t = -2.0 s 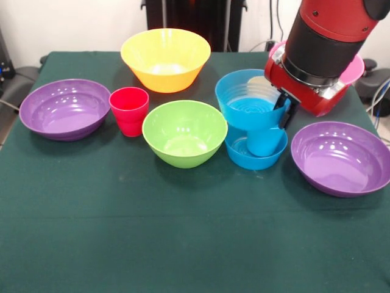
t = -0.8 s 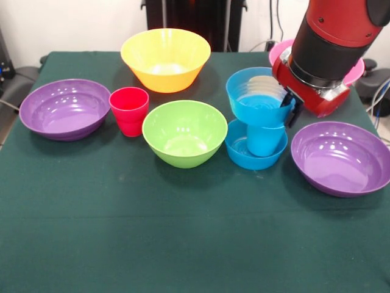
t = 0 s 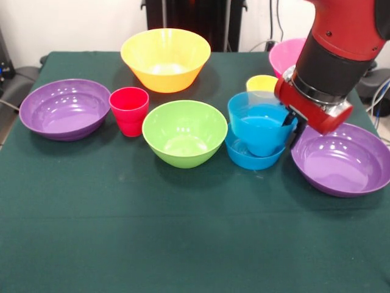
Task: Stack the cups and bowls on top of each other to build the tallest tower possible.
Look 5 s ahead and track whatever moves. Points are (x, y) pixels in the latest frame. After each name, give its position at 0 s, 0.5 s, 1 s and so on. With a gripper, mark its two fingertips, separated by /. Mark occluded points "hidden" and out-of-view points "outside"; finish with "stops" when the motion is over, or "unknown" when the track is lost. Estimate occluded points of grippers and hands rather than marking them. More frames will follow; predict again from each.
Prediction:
translucent blue bowl: (263, 118) (253, 125) (251, 123) (251, 123) (255, 121) (274, 109) (279, 103) (263, 105) (260, 104) (263, 105) (264, 106)
gripper: (279, 144)/(279, 144) (273, 148)/(273, 148) (269, 145)/(269, 145) (269, 145)/(269, 145) (271, 144)/(271, 144) (288, 133)/(288, 133) (296, 126)/(296, 126) (275, 131)/(275, 131) (274, 128)/(274, 128) (276, 129)/(276, 129) (277, 131)/(277, 131)

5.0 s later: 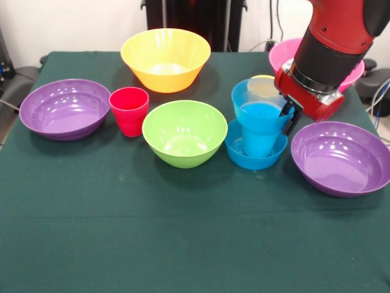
gripper: (277, 131)/(277, 131) (277, 131)/(277, 131) (277, 131)/(277, 131) (277, 131)/(277, 131) (277, 131)/(277, 131) (284, 139)/(268, 123) (283, 139)/(268, 123) (279, 140)/(264, 123) (260, 141)/(246, 124) (254, 138)/(240, 120) (263, 131)/(249, 113)

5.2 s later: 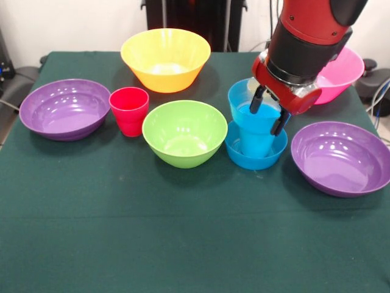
gripper: (265, 131)/(251, 113) (264, 132)/(250, 114) (257, 138)/(242, 120) (267, 131)/(250, 113) (280, 123)/(263, 105) (294, 102)/(276, 84) (295, 90)/(276, 72) (273, 93)/(256, 74) (279, 88)/(261, 70) (284, 82)/(265, 64) (272, 64)/(257, 47)

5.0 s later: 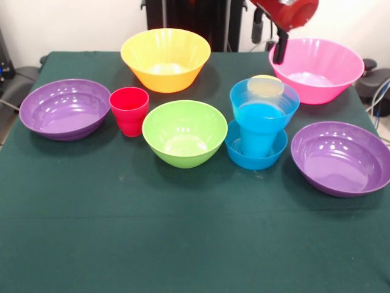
gripper: (271, 62)/(256, 45) (261, 38)/(248, 21) (268, 25)/(255, 9) (266, 31)/(254, 17) (254, 32)/(243, 19) (254, 39)/(243, 27) (259, 49)/(247, 38) (258, 59)/(245, 49) (252, 69)/(240, 58) stops

